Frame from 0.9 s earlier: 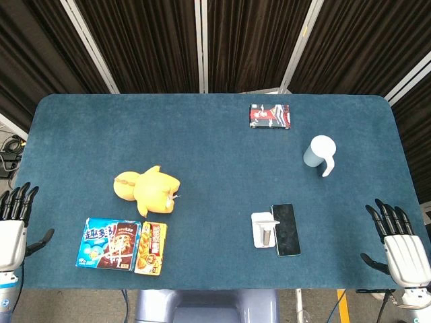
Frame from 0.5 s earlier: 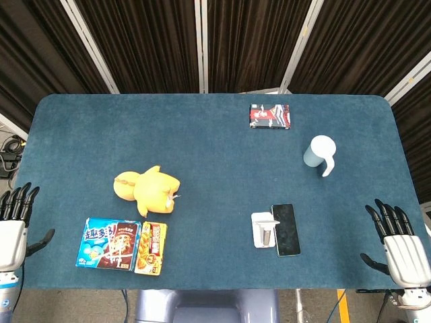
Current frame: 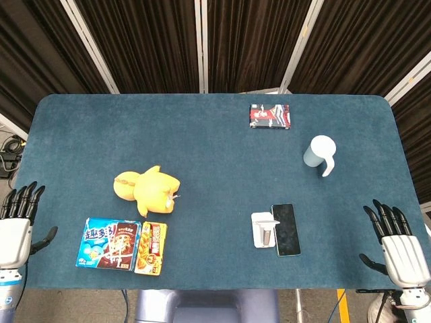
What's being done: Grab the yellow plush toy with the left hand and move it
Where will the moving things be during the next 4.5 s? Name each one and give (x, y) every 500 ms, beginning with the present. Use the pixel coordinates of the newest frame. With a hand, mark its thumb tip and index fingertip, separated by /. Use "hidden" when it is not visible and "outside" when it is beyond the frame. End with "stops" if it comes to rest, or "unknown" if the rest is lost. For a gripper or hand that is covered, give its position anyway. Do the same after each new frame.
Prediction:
yellow plush toy: (149, 190) (149, 190) (149, 190) (149, 190) (149, 190) (153, 191) (150, 190) (141, 187) (144, 183) (145, 184)
left robot hand: (57, 227)/(44, 186) (64, 213)/(78, 182) (100, 202)/(118, 176) (123, 197)/(141, 172) (135, 198)/(153, 173) (151, 203)/(169, 178) (151, 203)/(168, 178) (136, 198)/(152, 172) (120, 186)/(135, 160) (90, 197)/(104, 168)
right robot hand: (360, 254)/(364, 207) (360, 254)/(364, 206) (363, 253)/(368, 205) (365, 252)/(373, 203) (367, 251)/(375, 201) (368, 251)/(376, 201) (367, 251)/(375, 202) (365, 252)/(372, 202) stops

